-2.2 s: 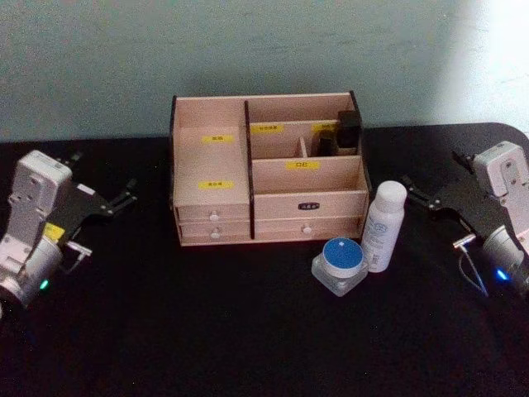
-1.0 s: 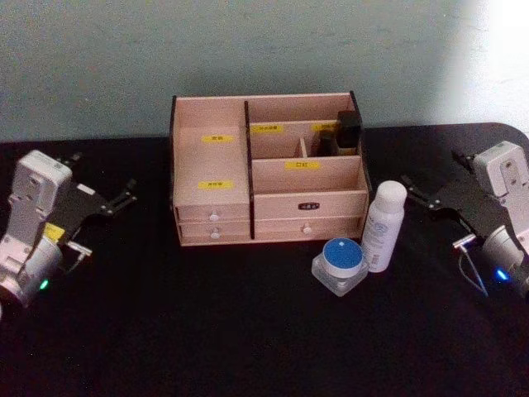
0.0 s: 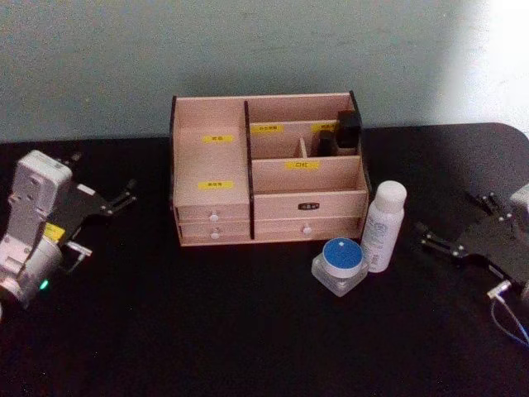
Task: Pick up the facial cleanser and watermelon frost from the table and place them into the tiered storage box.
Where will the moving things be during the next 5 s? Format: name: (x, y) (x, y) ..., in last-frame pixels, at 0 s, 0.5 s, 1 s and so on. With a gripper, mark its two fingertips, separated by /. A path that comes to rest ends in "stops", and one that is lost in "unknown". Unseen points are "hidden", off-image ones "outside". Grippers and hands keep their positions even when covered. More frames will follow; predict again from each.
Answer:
white spray bottle: (384, 227) (384, 227) (384, 227) (384, 227) (384, 227) (384, 226) (385, 226) (390, 222) (371, 184) (346, 137) (320, 106)
robot's right gripper: (421, 225)/(468, 193) (398, 245)/(440, 214) (379, 241)/(422, 214) (368, 233)/(410, 209) (365, 227)/(407, 203) (367, 226)/(405, 204) (373, 222)/(398, 207) (378, 221)/(403, 205) (383, 181)/(408, 165) (343, 124)/(369, 109) (304, 99)/(329, 86)

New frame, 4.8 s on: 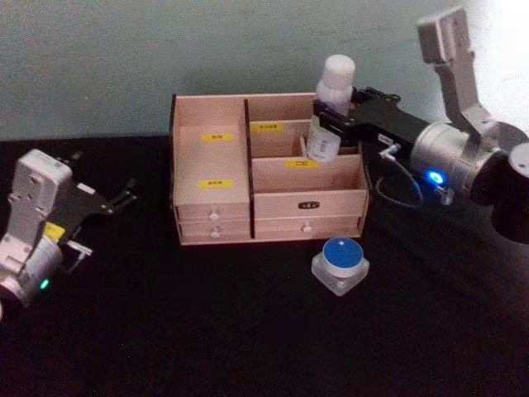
white spray bottle: (331, 108) (303, 103) (290, 108) (286, 123) (286, 132) stops
robot's right gripper: (318, 103)/(343, 90) (291, 96)/(316, 84) (278, 103)/(302, 90) (274, 120)/(298, 107) (275, 130)/(298, 117) (275, 133)/(299, 120) (269, 138)/(307, 116) (272, 130)/(312, 107) (295, 139)/(337, 113) (324, 203)/(363, 174) (335, 240)/(371, 208)

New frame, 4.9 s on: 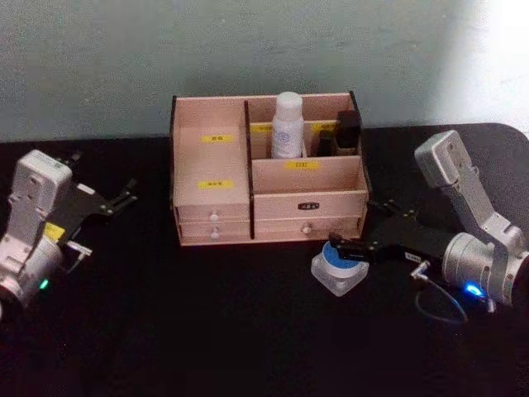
clear cream jar with blue lid: (341, 266) (341, 266) (341, 266) (341, 266) (341, 266) (340, 266) (338, 263) (336, 243) (324, 205) (299, 166) (270, 146)
robot's right gripper: (334, 236)/(370, 204) (332, 255)/(368, 223) (330, 260)/(365, 228) (325, 267)/(359, 235) (324, 271)/(358, 239) (325, 269)/(356, 240) (328, 266)/(353, 243) (328, 249)/(354, 227) (317, 200)/(344, 178) (291, 158)/(318, 138) (254, 134)/(282, 114)

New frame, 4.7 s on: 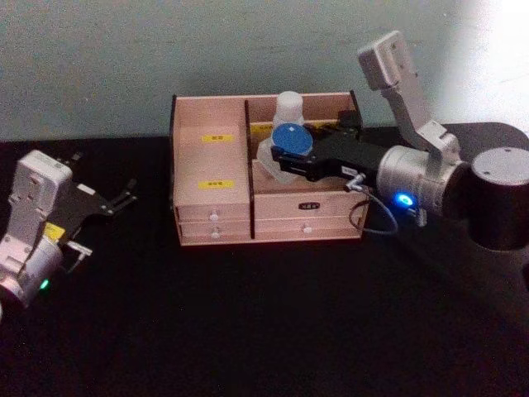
clear cream jar with blue lid: (286, 153) (259, 141) (232, 129) (216, 126) (215, 134) (215, 142) (214, 148) stops
robot's right gripper: (275, 148)/(303, 128) (240, 125)/(268, 105) (214, 122)/(241, 102) (201, 127)/(228, 107) (199, 140)/(226, 120) (201, 143)/(228, 123) (198, 146)/(232, 121) (196, 146)/(234, 119) (206, 106)/(246, 81) (259, 61)/(305, 40) (343, 63)/(391, 52)

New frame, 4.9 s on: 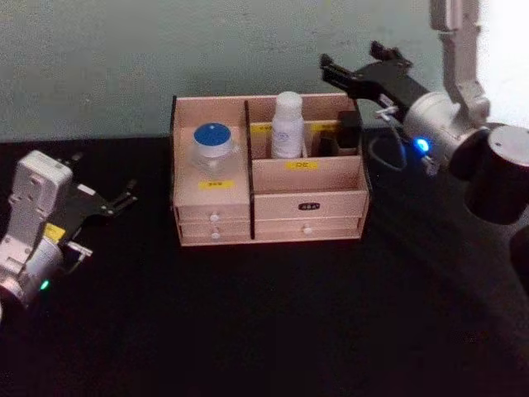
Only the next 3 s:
robot's right gripper: (328, 59)/(376, 46) (380, 83)/(429, 75) (384, 113)/(432, 105) stops

